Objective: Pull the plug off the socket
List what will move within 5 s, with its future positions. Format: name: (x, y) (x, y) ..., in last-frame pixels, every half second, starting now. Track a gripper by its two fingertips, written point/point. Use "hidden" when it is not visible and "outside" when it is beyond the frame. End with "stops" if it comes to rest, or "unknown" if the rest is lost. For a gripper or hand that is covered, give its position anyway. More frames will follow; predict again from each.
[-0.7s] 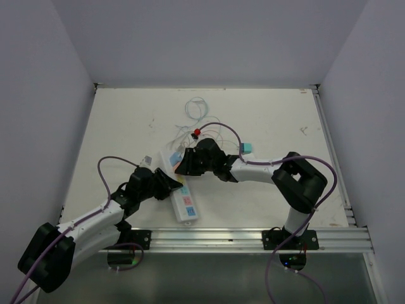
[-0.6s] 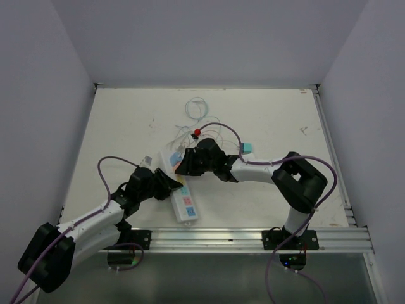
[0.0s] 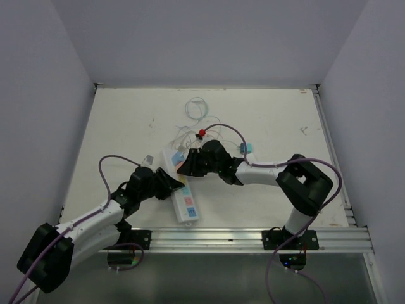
white power strip: (180, 185) (173, 185) (172, 186) (173, 186) (174, 186) (175, 187) (175, 187) (176, 191) (176, 193) (173, 193) (172, 193)
orange plug: (181, 167) (181, 159) (218, 146) (212, 153) (209, 157) (208, 158) hidden hidden hidden hidden (208, 158)
light blue plug: (178, 158) (168, 159) (167, 160) (170, 160) (172, 160) (173, 161) (173, 161) (174, 164) (175, 166) (178, 163) (197, 153)
robot's left gripper: (178, 188)/(181, 184) (171, 188)/(175, 184) (171, 188)/(175, 184) (172, 188)/(177, 185) (173, 189)/(177, 185) (173, 189)/(178, 186) (173, 190)/(178, 186) (171, 190)/(180, 184) (173, 187)/(178, 184) (171, 189)/(175, 185) (169, 188)/(173, 184)
robot's right gripper: (179, 171)/(183, 171) (179, 162)/(183, 162) (215, 148)/(219, 150) (215, 154)/(228, 159) (194, 151)/(208, 151) (171, 155)/(186, 156) (172, 164)/(176, 165) (171, 168)/(176, 169) (173, 170)/(177, 170) (176, 169)/(181, 169) (190, 157)/(195, 158)

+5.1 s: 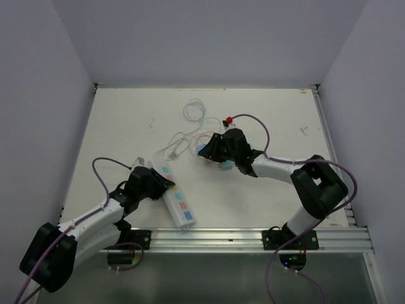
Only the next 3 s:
white power strip: (171, 193) (176, 189) (177, 179) (174, 180) stops
light blue plug: (202, 150) (223, 151) stops
robot's left gripper: (169, 188)/(173, 183) (174, 185)/(179, 181) (175, 174)/(183, 169) (157, 172)/(173, 163) (110, 134)/(133, 124) (54, 131)/(83, 118) (41, 142)/(69, 127)
robot's right gripper: (199, 153)/(204, 154) (212, 150)/(226, 154) (229, 137)/(248, 140) (252, 140)/(276, 142) (295, 132)/(324, 137) (327, 139)/(359, 146) (331, 142)/(364, 149)

